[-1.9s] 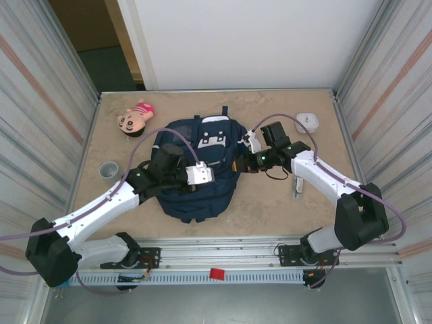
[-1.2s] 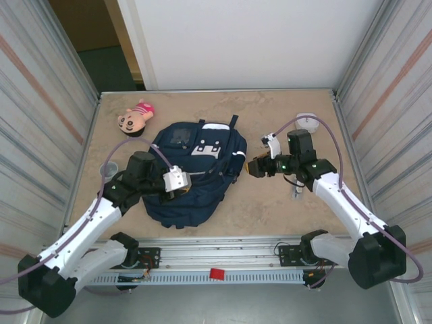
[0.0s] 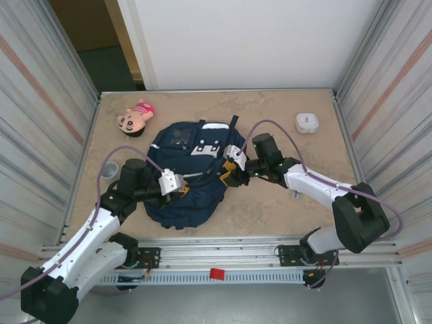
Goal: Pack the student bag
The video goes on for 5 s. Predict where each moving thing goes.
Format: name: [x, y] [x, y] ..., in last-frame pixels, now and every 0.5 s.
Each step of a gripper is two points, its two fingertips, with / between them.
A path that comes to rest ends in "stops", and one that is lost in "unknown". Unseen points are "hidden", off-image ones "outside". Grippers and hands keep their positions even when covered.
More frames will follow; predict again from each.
robot's left gripper: [188, 186]/[189, 187] [188, 186]/[188, 187] [187, 190]/[187, 191] [187, 190]/[187, 191] [186, 188]/[187, 189] [186, 183]/[186, 184] [204, 190]/[204, 193] [196, 169]/[201, 190] [187, 182]/[186, 203] [184, 182]/[184, 183] [183, 183]/[183, 184]
robot's right gripper: [220, 178]/[222, 170] [227, 171]/[227, 171] [239, 150]/[239, 149] [225, 169]/[228, 163] [230, 163]/[233, 158] [237, 167]/[242, 161] [238, 172]/[245, 165] [240, 172]/[248, 165] [237, 176]/[243, 169] [233, 175]/[243, 164] [224, 175]/[230, 163]

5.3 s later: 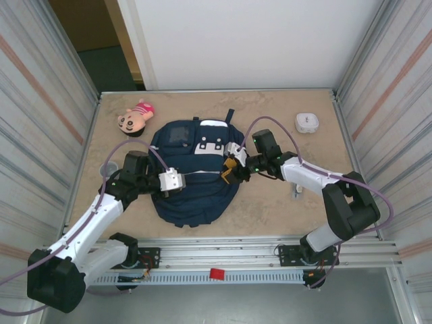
navy blue backpack: [196, 171] [196, 171] [199, 169] [205, 167] stops
robot's left gripper: [183, 183]/[183, 183] [183, 181]/[183, 181] [185, 174]/[185, 175] [191, 168]/[191, 168] [197, 169]/[197, 169] [198, 170]/[198, 170] [198, 170]/[199, 172] [200, 174]/[209, 180] [205, 180]/[217, 181] [218, 176]/[225, 177] [205, 178]/[206, 178]
robot's right gripper: [222, 176]/[224, 168] [224, 177]/[224, 177] [218, 179]/[218, 179] [209, 182]/[215, 178] [226, 157]/[234, 162] [224, 154]/[232, 163] [226, 160]/[227, 161] [223, 159]/[224, 160] [221, 160]/[222, 161] [219, 159]/[220, 161] [228, 157]/[229, 159]

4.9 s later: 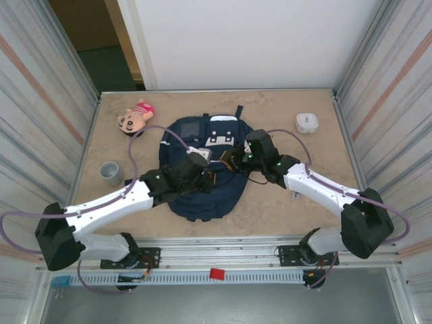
navy blue backpack: [206, 167] [213, 167] [214, 165] [215, 163] [218, 159] stops
small stationery item in clear packet: [298, 184] [298, 184] [298, 184] [298, 184] [298, 184] [298, 184] [298, 184] [298, 184] [298, 180] [297, 171] [290, 167]
robot's left gripper: [212, 176]/[213, 176] [193, 183]/[193, 183] [200, 181]/[200, 181] [181, 164]/[181, 164] [169, 155]/[184, 154] [172, 170]/[188, 165] [173, 154]/[191, 149] [177, 156]/[195, 152] [180, 156]/[198, 153] [213, 164]/[227, 179] [217, 158]/[228, 173]
robot's right gripper: [222, 159]/[223, 160] [231, 150]/[235, 159] [221, 159]/[222, 161] [226, 147]/[227, 149] [228, 148]/[228, 149] [228, 155]/[237, 163] [264, 150]/[277, 158] [292, 178]/[309, 186] [294, 183]/[306, 188] [293, 160]/[301, 166] [286, 160]/[292, 167]

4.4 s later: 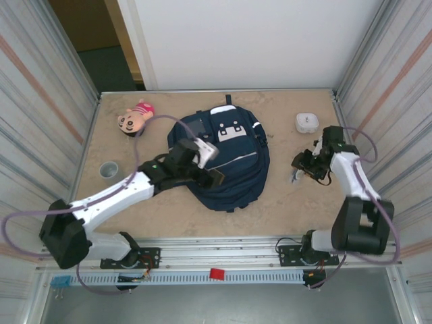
navy blue backpack: [220, 157] [220, 157] [220, 157] [224, 164] [229, 174] [229, 174] [229, 173] [230, 173] [231, 173] [234, 169] [234, 169]
small stationery item in clear packet: [298, 171] [292, 168] [285, 165] [282, 163] [269, 168] [249, 174] [242, 170] [236, 167] hidden hidden hidden
robot's left gripper: [205, 162]/[220, 174] [217, 159]/[228, 176] [216, 153]/[218, 156] [231, 173]/[232, 174] [232, 164]/[233, 164] [234, 162]/[235, 163] [234, 159]/[235, 159] [234, 162]/[235, 162] [226, 160]/[237, 171] [211, 168]/[211, 188] [217, 177]/[216, 181]
robot's right gripper: [295, 167]/[304, 172] [286, 160]/[292, 167] [284, 160]/[290, 167] [280, 161]/[285, 168] [273, 159]/[278, 166] [248, 171]/[253, 180] [247, 156]/[252, 171] [249, 150]/[253, 164] [248, 155]/[249, 157] [254, 156]/[255, 158] [258, 154]/[264, 163]

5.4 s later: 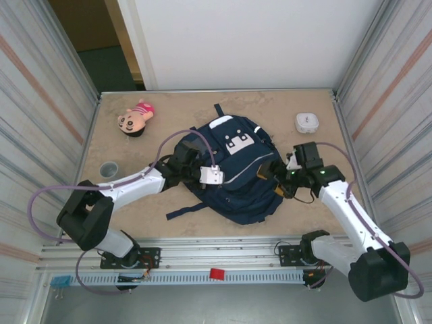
navy blue backpack: [234, 169] [225, 167] [221, 166] [218, 165] stops
robot's left gripper: [217, 176]/[217, 177] [217, 180]/[218, 180] [215, 179]/[215, 180] [215, 179]/[216, 180] [217, 179]/[217, 180] [220, 178]/[220, 179] [221, 178]/[221, 178] [221, 175]/[222, 176] [222, 173]/[222, 174] [207, 172]/[216, 177] [172, 183]/[184, 180]
robot's right gripper: [260, 175]/[273, 188] [260, 184]/[264, 187] [260, 148]/[273, 157] [250, 169]/[256, 172] [252, 161]/[261, 164] [226, 181]/[236, 181] [226, 179]/[236, 179] [235, 175]/[238, 175] [250, 170]/[251, 170] [250, 175]/[251, 174] [245, 187]/[246, 187]

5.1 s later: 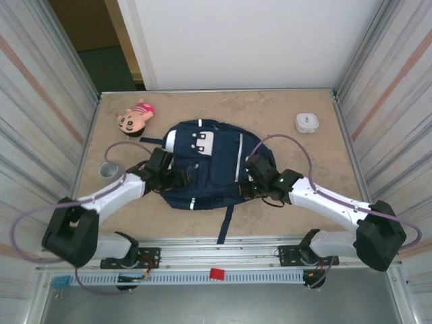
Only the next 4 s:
navy blue backpack: [216, 165] [231, 162] [231, 162] [231, 162] [230, 162] [226, 162] [219, 160] [215, 159] [214, 159]
robot's left gripper: [174, 182]/[186, 179] [190, 149]/[202, 147] [199, 176]/[207, 168] [217, 179]/[223, 171] [220, 175]/[220, 174] [211, 174]/[212, 174] [195, 164]/[195, 164] [186, 170]/[192, 166] [193, 183]/[199, 175]
robot's right gripper: [244, 190]/[244, 190] [230, 197]/[231, 197] [228, 195]/[228, 195] [228, 193]/[228, 193] [237, 189]/[237, 189] [250, 182]/[260, 184] [251, 170]/[257, 173] [246, 174]/[249, 175] [243, 174]/[247, 175]

